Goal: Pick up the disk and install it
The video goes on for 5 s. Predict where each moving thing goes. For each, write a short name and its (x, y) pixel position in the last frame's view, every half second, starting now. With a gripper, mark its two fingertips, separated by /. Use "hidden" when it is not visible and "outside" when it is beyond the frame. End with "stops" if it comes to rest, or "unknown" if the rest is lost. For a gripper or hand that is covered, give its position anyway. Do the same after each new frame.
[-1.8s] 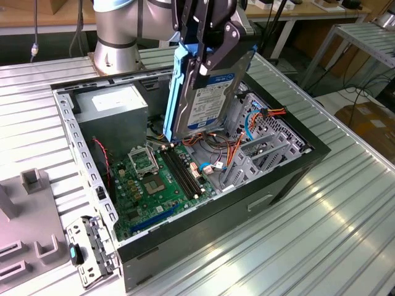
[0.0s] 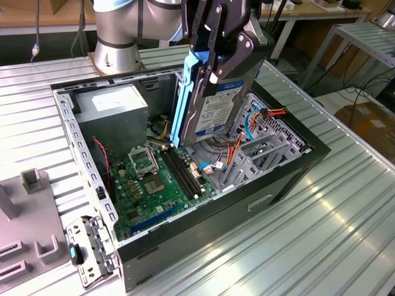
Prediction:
hard disk in blue caddy: (216, 97) (219, 98) (222, 98) (226, 97) (232, 98) (238, 99) (244, 100) (251, 102) (258, 104) (265, 106) (272, 108)
gripper: (199, 81)/(210, 94) (202, 81)/(213, 94) (204, 81)/(215, 94) (209, 80)/(219, 93) (212, 80)/(223, 93) (219, 81)/(231, 94) (230, 83)/(241, 96) (236, 85)/(248, 98) (245, 88)/(256, 100) (252, 89)/(264, 101) (263, 91)/(275, 104)

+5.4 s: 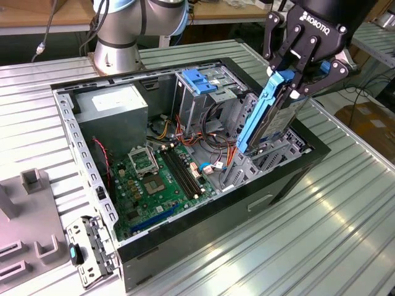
hard disk in blue caddy: (278, 109) (285, 109) (287, 110) (287, 111) (287, 111) (286, 112) (284, 113) (282, 113) (281, 115) stops
gripper: (270, 93)/(282, 105) (278, 92)/(290, 104) (281, 93)/(293, 104) (280, 93)/(292, 105) (280, 94)/(292, 105) (280, 95)/(291, 107) (277, 95)/(289, 106) (276, 96)/(287, 107) (275, 98)/(286, 109) (274, 100)/(286, 111) (274, 101)/(285, 112)

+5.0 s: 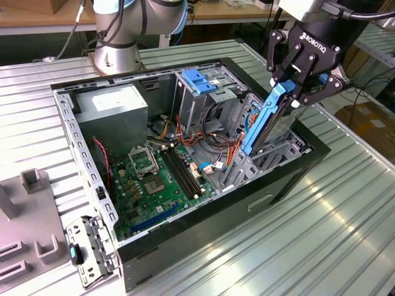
hard disk in blue caddy: (280, 117) (280, 119) (279, 120) (278, 121) (278, 122) (277, 123) (277, 124) (276, 126) (275, 127) (274, 129) (273, 130)
gripper: (274, 101)/(285, 112) (273, 102)/(284, 113) (273, 103)/(284, 115) (272, 105)/(283, 116) (271, 106)/(282, 117) (271, 107)/(282, 118) (270, 108)/(281, 119) (270, 109)/(280, 120) (269, 111)/(279, 122) (268, 113)/(278, 124) (267, 115)/(277, 126)

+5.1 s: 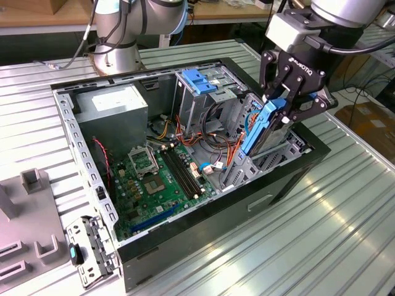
hard disk in blue caddy: (273, 131) (268, 139) (263, 147) (258, 155) (254, 161) stops
gripper: (267, 115)/(277, 126) (266, 117)/(276, 128) (265, 118)/(275, 129) (265, 118)/(275, 129) (263, 116)/(278, 132) (263, 116)/(278, 132) (265, 120)/(276, 132) (271, 127)/(276, 132) (272, 128)/(277, 133) (271, 128)/(276, 133) (270, 132)/(274, 137)

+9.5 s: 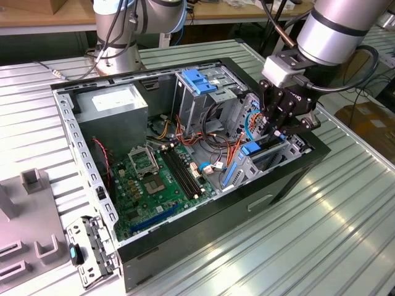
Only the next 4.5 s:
gripper: (267, 133)/(271, 138) (267, 133)/(271, 138) (270, 126)/(274, 131) (270, 125)/(274, 130) (270, 125)/(275, 130) (270, 124)/(275, 129) (271, 123)/(276, 128) (273, 122)/(278, 127) (276, 121)/(281, 126) (277, 121)/(282, 125)

